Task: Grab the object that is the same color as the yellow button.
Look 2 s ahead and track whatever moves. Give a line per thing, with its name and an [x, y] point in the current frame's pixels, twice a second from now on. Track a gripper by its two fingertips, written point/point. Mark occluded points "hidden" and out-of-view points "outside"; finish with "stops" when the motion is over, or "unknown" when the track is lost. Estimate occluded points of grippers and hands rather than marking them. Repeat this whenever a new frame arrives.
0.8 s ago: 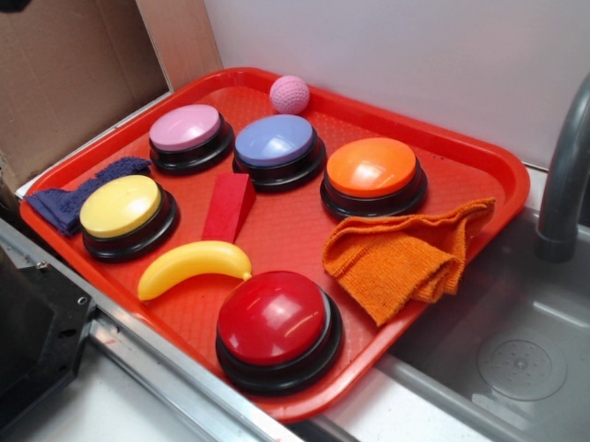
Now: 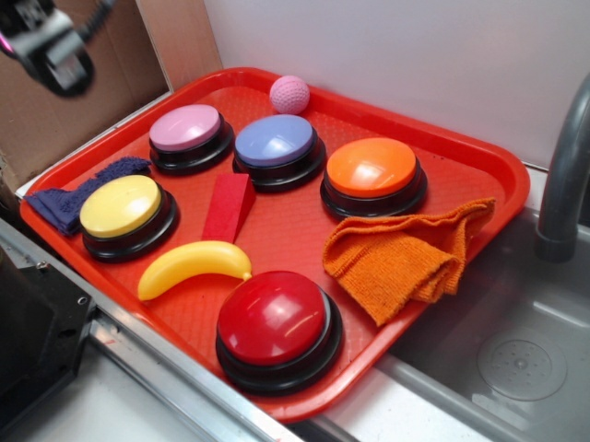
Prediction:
robot's right gripper: [45, 51]/[86, 78] [151, 159]/[174, 198] [192, 207]/[206, 259] [215, 227]/[221, 283] [219, 244]/[224, 292]

